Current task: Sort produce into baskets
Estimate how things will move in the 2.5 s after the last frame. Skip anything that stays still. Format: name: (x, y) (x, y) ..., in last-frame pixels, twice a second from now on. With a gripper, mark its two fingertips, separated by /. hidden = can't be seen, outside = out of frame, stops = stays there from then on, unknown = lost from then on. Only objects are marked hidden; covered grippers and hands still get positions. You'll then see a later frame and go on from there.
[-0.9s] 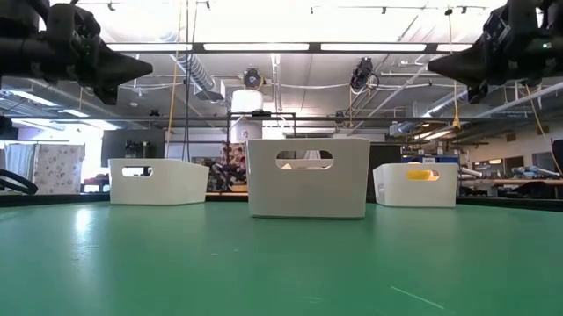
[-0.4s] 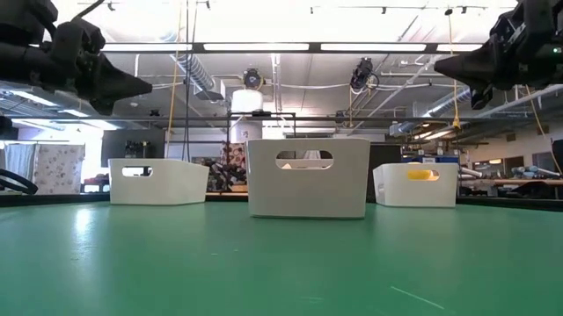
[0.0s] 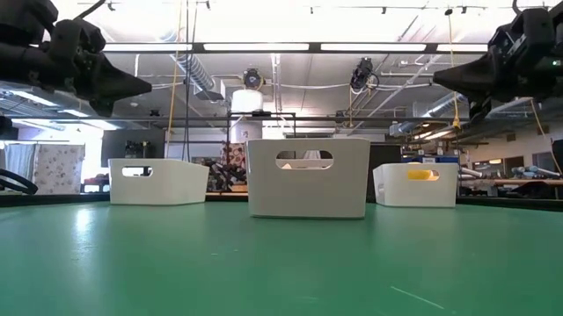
robot's left gripper: (150, 87)/(150, 87) (155, 92)/(155, 92) stops

